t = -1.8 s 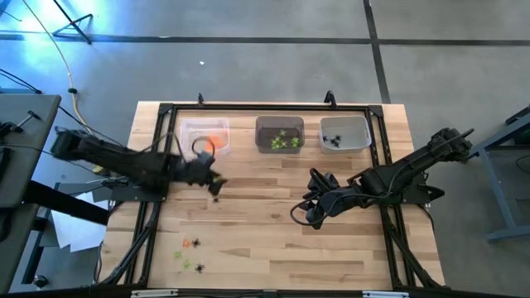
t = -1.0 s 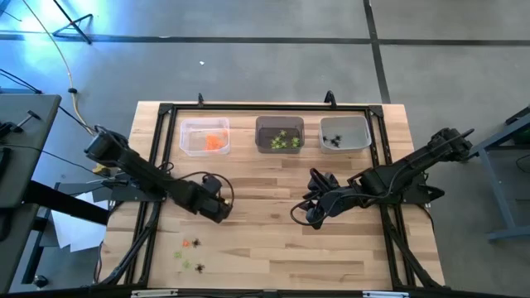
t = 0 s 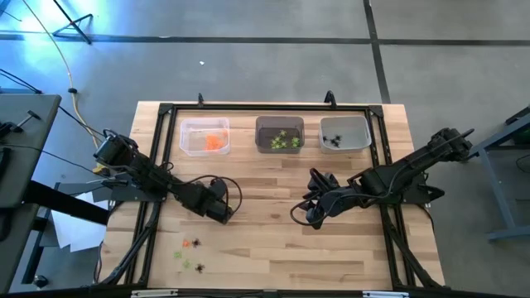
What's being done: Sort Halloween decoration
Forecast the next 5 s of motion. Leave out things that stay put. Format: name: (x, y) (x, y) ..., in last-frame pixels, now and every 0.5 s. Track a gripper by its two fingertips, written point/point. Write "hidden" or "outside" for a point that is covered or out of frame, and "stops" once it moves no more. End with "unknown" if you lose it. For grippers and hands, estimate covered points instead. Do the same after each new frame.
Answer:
robot's left gripper: (216, 197)/(219, 200) (220, 198)/(220, 198) (240, 199)/(240, 199) (266, 202)/(266, 202) (268, 201)/(268, 201) (271, 201)/(271, 201) (272, 200)/(272, 200) stops
robot's right gripper: (299, 206)/(303, 198) (299, 206)/(303, 198) (299, 206)/(303, 198) (299, 206)/(303, 198) (298, 201)/(302, 192) (297, 196)/(302, 188) (295, 188)/(301, 182) (289, 194)/(295, 187) (274, 203)/(277, 196) (271, 199)/(274, 195) (272, 198)/(273, 198)

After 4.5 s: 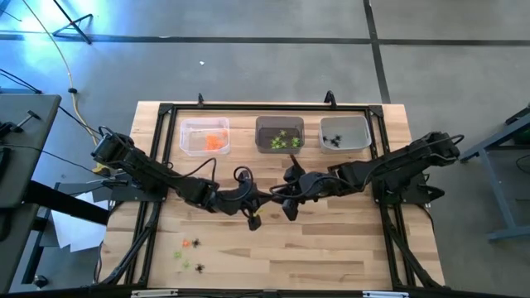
robot's left gripper: (274, 197)/(274, 197) (274, 197)/(274, 197) (273, 195)/(275, 202) (272, 203)/(273, 209) (272, 203)/(273, 209) (271, 201)/(273, 207) (271, 198)/(272, 204) (271, 196)/(272, 202) (260, 181)/(263, 187) (224, 180)/(227, 186) (183, 238)/(184, 243)
robot's right gripper: (271, 199)/(274, 195) (272, 198)/(273, 198) (279, 191)/(279, 191) (345, 140)/(345, 140) (351, 136)/(351, 136) (347, 137)/(347, 137) (341, 136)/(345, 136) (336, 132)/(344, 131) (325, 134)/(330, 132) (279, 192)/(281, 186) (271, 210)/(273, 204)

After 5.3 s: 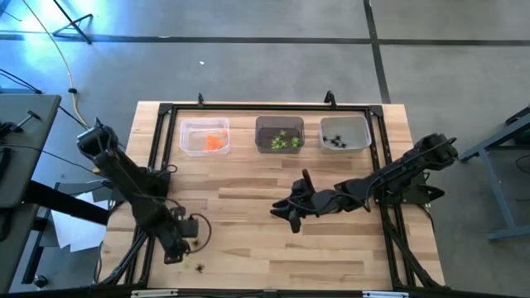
black toy spider: (196, 243) hidden hidden hidden hidden hidden (229, 210) (229, 199) (238, 189) stops
robot's left gripper: (185, 238)/(185, 244) (199, 245)/(197, 251) (197, 238)/(195, 244) (197, 231)/(196, 237) (197, 232)/(197, 232) (202, 235)/(202, 235) (224, 218)/(224, 218) (225, 197)/(225, 197) (245, 185)/(245, 185) (244, 189)/(244, 189) (243, 190)/(243, 190)
robot's right gripper: (270, 211)/(272, 206) (272, 215)/(274, 210) (272, 216)/(274, 210) (272, 216)/(274, 210) (272, 216)/(274, 210) (272, 215)/(274, 209) (272, 210)/(274, 205) (268, 194)/(271, 187) (239, 195)/(243, 187) (233, 196)/(237, 187) (235, 192)/(240, 184)

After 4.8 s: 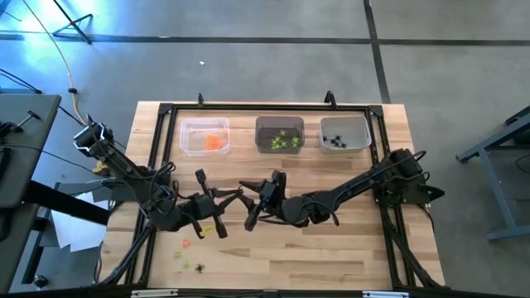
black toy spider: (241, 190) (241, 188) (241, 187) (240, 183) (241, 179) (242, 179) (245, 176) stops
robot's left gripper: (243, 190)/(243, 190) (243, 190)/(243, 190) (244, 186)/(244, 186) (243, 185)/(243, 185) (245, 180)/(245, 180) (246, 179)/(246, 179) stops
robot's right gripper: (234, 191)/(240, 183) (235, 191)/(240, 182) (234, 190)/(240, 182) (237, 187)/(243, 178) (237, 184)/(243, 175) (240, 175)/(246, 167) (239, 176)/(245, 168) (239, 176)/(245, 168) (239, 176)/(245, 169) (241, 174)/(243, 171) (242, 172)/(242, 172)

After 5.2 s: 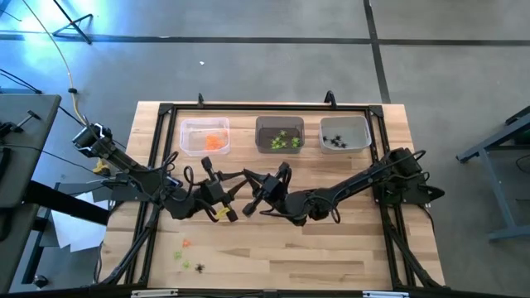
black toy spider: (245, 173) (267, 160) hidden (331, 135) (330, 135) (329, 136) hidden (329, 136) stops
robot's left gripper: (247, 172)/(249, 177) (236, 164)/(243, 174) (210, 152)/(218, 162) (206, 140)/(215, 149) (206, 140)/(215, 149) (209, 145)/(218, 154) (201, 156)/(207, 165) (189, 191)/(192, 201) (193, 231)/(192, 241) (198, 258)/(196, 268) (202, 262)/(199, 272)
robot's right gripper: (244, 171)/(244, 171) (265, 158)/(265, 158) (346, 137)/(346, 137) (343, 130)/(343, 130) (335, 130)/(339, 130) (333, 130)/(340, 129) (316, 141)/(321, 139) (294, 186)/(297, 182) (285, 212)/(288, 208) (283, 226)/(286, 223) (285, 230)/(287, 226)

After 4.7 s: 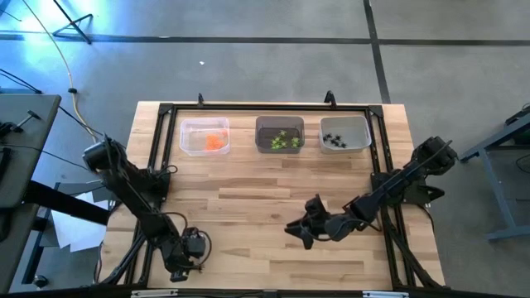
black toy spider: (200, 268) hidden hidden hidden hidden hidden (240, 227) (258, 213) (263, 212) (265, 210) (267, 209)
robot's left gripper: (199, 259)/(197, 269) (202, 259)/(199, 269) (204, 250)/(201, 260) (207, 244)/(207, 249) (210, 247)/(210, 247) (214, 244)/(214, 244) (238, 220)/(238, 220) (256, 211)/(256, 211) (259, 209)/(259, 209) (264, 205)/(264, 205) (268, 208)/(268, 208)
robot's right gripper: (285, 230)/(287, 226) (285, 230)/(287, 226) (285, 231)/(287, 227) (285, 231)/(287, 226) (285, 231)/(287, 226) (285, 231)/(287, 226) (281, 221)/(283, 217) (272, 217)/(273, 211) (267, 210)/(269, 204) stops

